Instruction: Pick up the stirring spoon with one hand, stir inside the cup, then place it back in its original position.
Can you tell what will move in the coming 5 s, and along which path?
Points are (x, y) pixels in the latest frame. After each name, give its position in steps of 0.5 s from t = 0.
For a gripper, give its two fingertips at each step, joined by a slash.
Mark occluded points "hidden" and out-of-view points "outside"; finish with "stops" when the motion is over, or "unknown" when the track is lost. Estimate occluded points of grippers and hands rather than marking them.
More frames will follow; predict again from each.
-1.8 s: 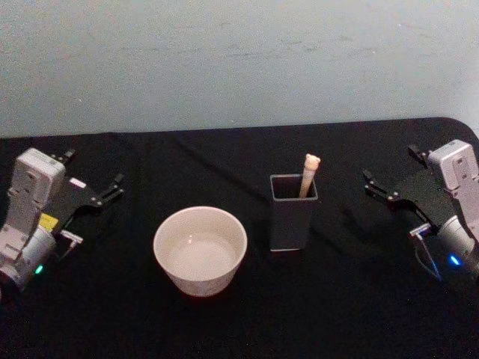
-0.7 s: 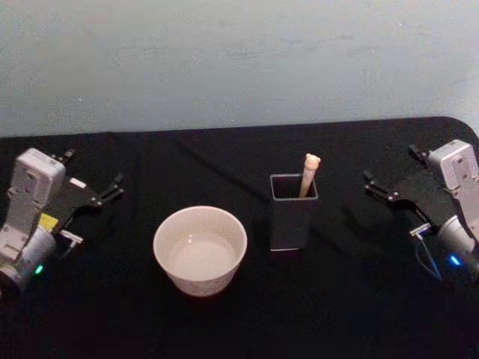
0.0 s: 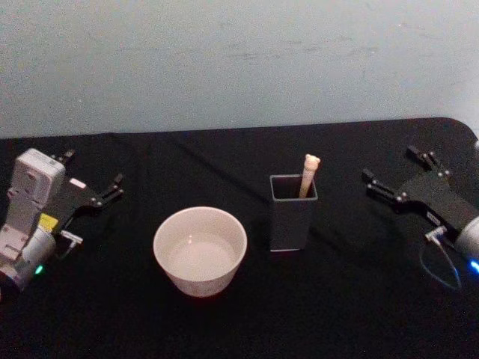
metal spoon with cream handle: (302, 197) (302, 197) (302, 197) (302, 197) (302, 197) (302, 197) (303, 197) (305, 196) (307, 196) (307, 195) (307, 182)
robot's right gripper: (368, 174)/(411, 152) (337, 203)/(374, 174) (310, 194)/(344, 166) (303, 182)/(336, 156) (299, 178)/(332, 153) (297, 175)/(330, 150) (298, 175)/(330, 151) (304, 169)/(323, 155) (311, 166)/(319, 160) (311, 166)/(318, 160) (311, 151)/(318, 146)

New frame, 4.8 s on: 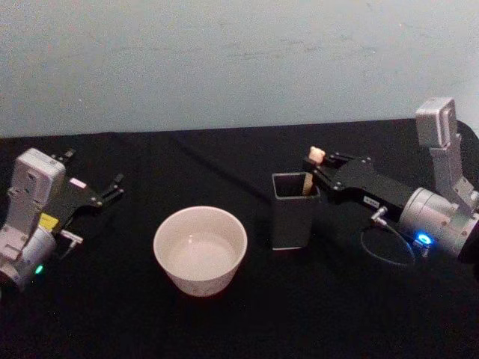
metal spoon with cream handle: (305, 193) (309, 166) (310, 141) (300, 126) (274, 142) (250, 179) (237, 207) (225, 221) (213, 228) (205, 229) (203, 220)
robot's right gripper: (309, 161)/(317, 155) (316, 134)/(324, 128) (325, 106)/(332, 101) (321, 77)/(328, 73) (284, 103)/(291, 98) (255, 142)/(262, 135) (239, 174)/(245, 166) (222, 184)/(228, 175) (211, 196)/(217, 187) (195, 201)/(201, 193) (182, 197)/(188, 188)

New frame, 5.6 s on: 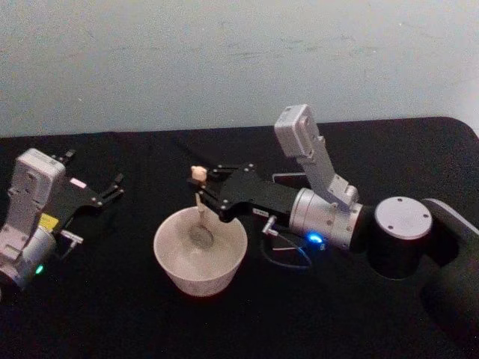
metal spoon with cream handle: (201, 209) (221, 218) (213, 234) (202, 237) (197, 219) (207, 213) (215, 219) (203, 234) (193, 229) (197, 214) (211, 214)
robot's right gripper: (194, 180)/(201, 172) (219, 186)/(225, 177) (213, 213)/(219, 204) (191, 211)/(197, 201) (185, 192)/(192, 184) (202, 179)/(209, 171) (218, 191)/(224, 182) (203, 210)/(209, 201) (184, 201)/(190, 192) (191, 182)/(197, 175) (207, 182)/(214, 174)

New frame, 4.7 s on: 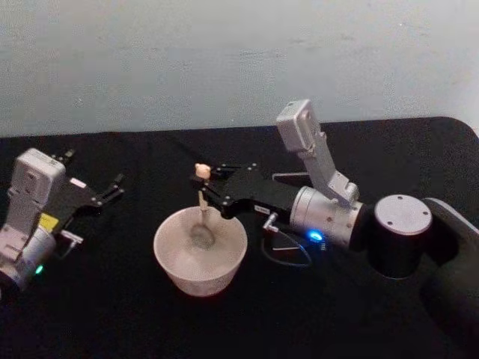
metal spoon with cream handle: (202, 208) (217, 218) (212, 241) (204, 230) (196, 218) (209, 220) (211, 211) (212, 202) (221, 184) (239, 158) (264, 138)
robot's right gripper: (197, 178)/(204, 171) (213, 189)/(219, 180) (206, 213)/(211, 204) (188, 207)/(194, 198) (188, 190)/(195, 182) (205, 189)/(211, 181) (208, 180)/(215, 172) (209, 170)/(216, 162) (221, 150)/(228, 144) (245, 119)/(253, 113) (275, 98)/(283, 93)

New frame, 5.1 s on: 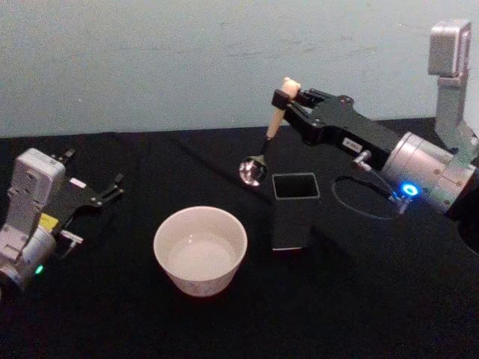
metal spoon with cream handle: (269, 135) (297, 127) (311, 139) (310, 158) (305, 179) (302, 192) (302, 196) stops
robot's right gripper: (282, 95)/(290, 90) (311, 84)/(319, 79) (324, 98)/(332, 94) (317, 123)/(325, 117) (307, 147)/(314, 142) (303, 162)/(310, 156) (302, 167)/(309, 161) (302, 167)/(309, 161) (298, 169)/(311, 158) (290, 175)/(319, 152) (300, 133)/(338, 111)

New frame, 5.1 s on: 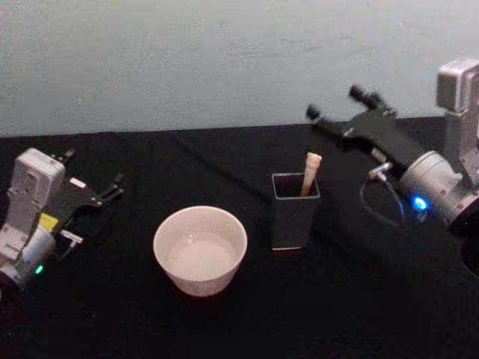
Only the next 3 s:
robot's right gripper: (312, 111)/(354, 92) (372, 111)/(421, 96) (376, 143)/(423, 127) stops

